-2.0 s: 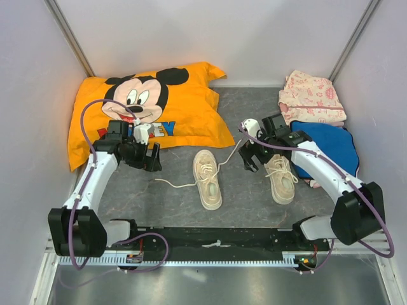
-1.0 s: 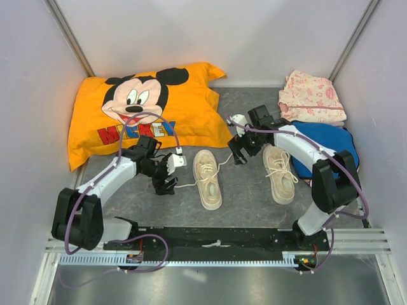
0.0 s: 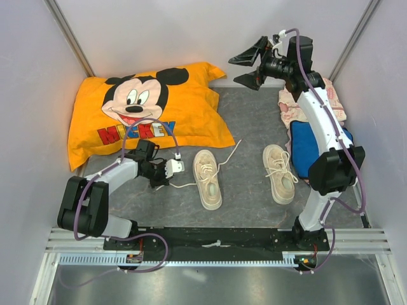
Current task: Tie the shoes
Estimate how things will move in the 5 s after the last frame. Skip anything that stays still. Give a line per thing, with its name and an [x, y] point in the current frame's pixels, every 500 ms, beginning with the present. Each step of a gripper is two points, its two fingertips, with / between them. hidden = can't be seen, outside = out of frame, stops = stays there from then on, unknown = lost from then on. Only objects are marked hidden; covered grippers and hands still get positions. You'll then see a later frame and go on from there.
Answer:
cream shoelace: [205, 172] [208, 168] [208, 170] [208, 169] [208, 165] [195, 170] [195, 175] [196, 171] [199, 167] stops
robot's left gripper: [169, 183]/[169, 183] [186, 164]/[186, 164] [191, 179]/[191, 179] [189, 180]/[189, 180] [189, 180]/[189, 180] [184, 186]/[184, 186] [184, 190]/[184, 190] [210, 163]/[210, 163] [214, 134]/[214, 134] [204, 144]/[204, 144] [199, 149]/[199, 149]
robot's right gripper: [230, 62]/[234, 79] [234, 118]/[247, 120] [235, 149]/[248, 149] [233, 149]/[238, 150] [224, 133]/[224, 133] [168, 151]/[168, 151] [162, 157]/[170, 150] [221, 119]/[232, 114] [238, 146]/[250, 136] [199, 168]/[200, 158] [180, 176]/[180, 168]

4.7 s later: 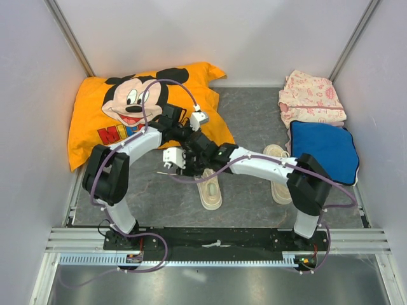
cream shoelace: [198, 166] [197, 166] [197, 166] [197, 166] [197, 170] [197, 175] stops
robot's left gripper: [202, 147]/[202, 147] [199, 151]/[199, 151] [199, 151]/[199, 151] [198, 149]/[198, 149] [193, 155]/[193, 155] [175, 171]/[175, 171] [171, 171]/[171, 171] [169, 158]/[175, 167] [192, 171]/[196, 180] [203, 173]/[206, 179] [207, 177]/[207, 177]
robot's right gripper: [186, 174]/[186, 165] [182, 178]/[181, 170] [181, 177]/[179, 168] [181, 172]/[181, 172] [186, 173]/[186, 173] [192, 187]/[192, 187] [212, 187]/[212, 187] [213, 183]/[213, 183] [210, 179]/[210, 179] [208, 179]/[208, 179] [211, 176]/[211, 176]

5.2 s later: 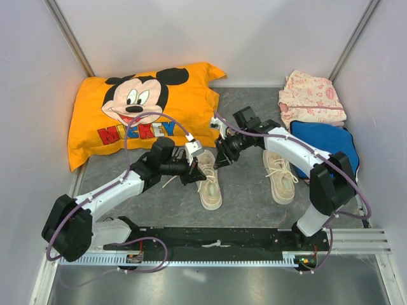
robot's left gripper: [206, 178]/[206, 178] [203, 177]/[203, 177] [205, 174]/[205, 174] [203, 176]/[203, 176] [206, 172]/[206, 172] [210, 173]/[210, 173] [210, 172]/[210, 172] [211, 172]/[211, 172] stops
robot's right gripper: [214, 168]/[216, 165] [212, 169]/[216, 166] [209, 171]/[210, 169] [209, 169]/[209, 169] [209, 170]/[209, 170] [210, 170]/[210, 170] [210, 171]/[210, 171] [209, 171]/[209, 171] [208, 174]/[209, 173] [219, 167]/[221, 167] [216, 170]/[218, 170]

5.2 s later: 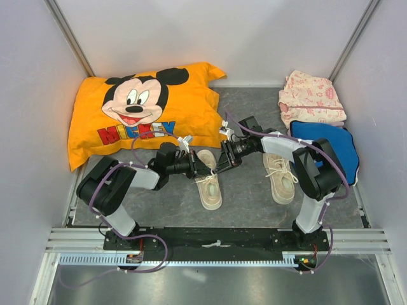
cream shoelace: [202, 175] [202, 174] [202, 172] [203, 170] [204, 170] [204, 170] [205, 170] [207, 169] [202, 167] [206, 172] [211, 180]
robot's left gripper: [214, 173]/[214, 173] [215, 172]/[215, 172] [201, 165]/[202, 166] [181, 166]/[182, 171] [181, 166]/[182, 172] [177, 172]/[177, 172] [159, 187]/[159, 187] [157, 190]/[157, 190] [192, 181]/[192, 181] [229, 176]/[229, 176] [236, 156]/[236, 169]
robot's right gripper: [215, 171]/[217, 172] [216, 173]/[216, 173] [218, 170]/[218, 170] [220, 161]/[220, 161] [219, 162]/[219, 162] [222, 159]/[222, 159] [230, 155]/[230, 155] [235, 151]/[235, 151] [204, 143]/[204, 143] [184, 156]/[186, 154] [228, 141]/[238, 132]

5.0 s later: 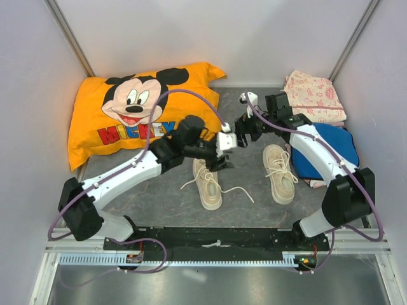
cream shoelace: [211, 180] [211, 180] [211, 180] [211, 180] [211, 179] [209, 176] [206, 174] [206, 174] [206, 175] stops
robot's left gripper: [232, 152]/[234, 165] [182, 144]/[190, 154] [177, 161]/[184, 170] [182, 168]/[187, 178] [190, 176]/[192, 186] [173, 172]/[173, 172] [150, 161]/[150, 161] [145, 154]/[145, 154] [154, 160]/[154, 160] [156, 162]/[162, 172] [187, 176]/[186, 184]
robot's right gripper: [229, 143]/[240, 133] [233, 159]/[240, 144] [238, 189]/[240, 176] [239, 187]/[239, 187] [242, 183]/[242, 183] [249, 178]/[249, 178] [261, 181]/[261, 181] [259, 187]/[259, 187] [255, 188]/[255, 188] [246, 186]/[250, 169] [242, 183]/[247, 169]

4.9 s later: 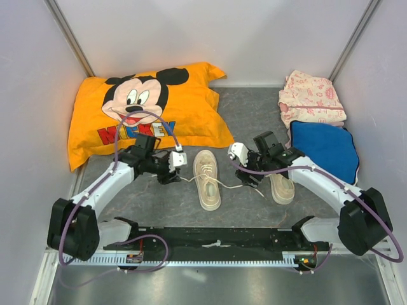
cream shoelace: [207, 178] [207, 178] [208, 178] [211, 177] [213, 176] [214, 175] [207, 166] [203, 167] [204, 174] stops
robot's left gripper: [180, 170]/[181, 179] [189, 181]/[189, 184] [191, 181]/[191, 181] [200, 178]/[200, 178] [211, 178]/[211, 178] [211, 179]/[211, 179] [212, 179]/[212, 179] [211, 181]/[211, 181] [212, 178]/[212, 178] stops
robot's right gripper: [242, 183]/[246, 169] [245, 183]/[249, 170] [246, 185]/[250, 173] [247, 187]/[250, 177] [247, 187]/[250, 181] [246, 178]/[246, 178] [202, 145]/[202, 145] [185, 164]/[189, 154] [214, 166]/[218, 157] [214, 175]/[217, 169] [212, 173]/[212, 173]

